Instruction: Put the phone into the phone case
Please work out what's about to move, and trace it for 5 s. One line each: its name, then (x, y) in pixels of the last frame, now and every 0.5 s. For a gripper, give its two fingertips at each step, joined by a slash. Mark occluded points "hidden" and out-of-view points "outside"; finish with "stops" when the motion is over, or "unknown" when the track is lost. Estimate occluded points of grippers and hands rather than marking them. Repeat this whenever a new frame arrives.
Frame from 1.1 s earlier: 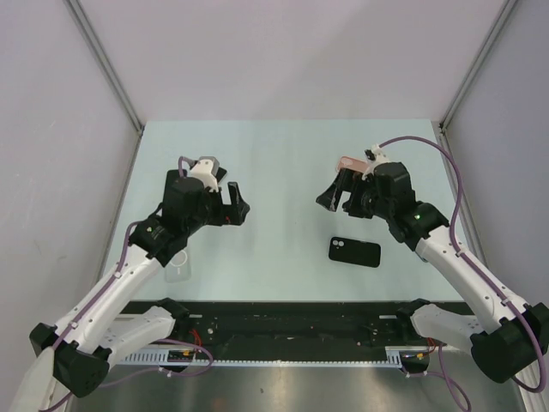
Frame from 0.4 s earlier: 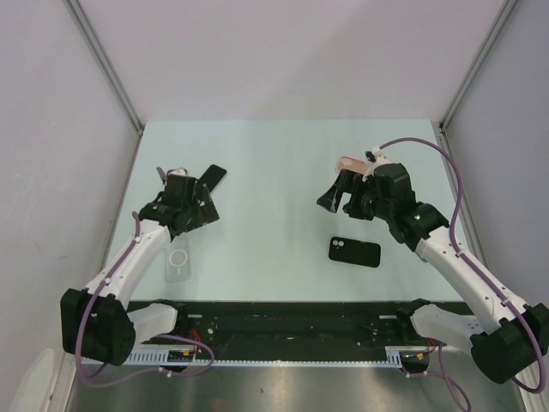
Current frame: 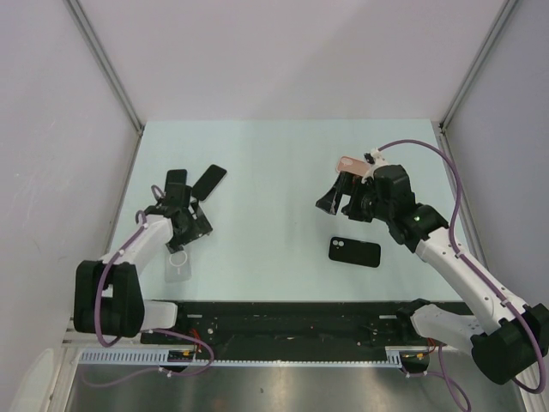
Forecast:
clear phone case: (178, 259) (178, 259) (195, 253) (230, 245) (251, 247) (257, 248) stops
robot's left gripper: (182, 247)/(205, 234) (188, 252)/(207, 241) (200, 246)/(202, 245) (245, 239)/(245, 239) (260, 237)/(276, 233) (223, 166)/(246, 159) (200, 162)/(221, 154) (193, 165)/(216, 161) (195, 177)/(218, 173) (195, 184)/(219, 181) (207, 188)/(231, 191)
robot's right gripper: (318, 203)/(342, 209) (319, 206)/(343, 212) (321, 213)/(346, 218) (324, 212)/(348, 217) (326, 212)/(350, 218) (329, 211)/(353, 215) (333, 212)/(356, 213) (334, 211)/(357, 213) (339, 212)/(362, 215) stops

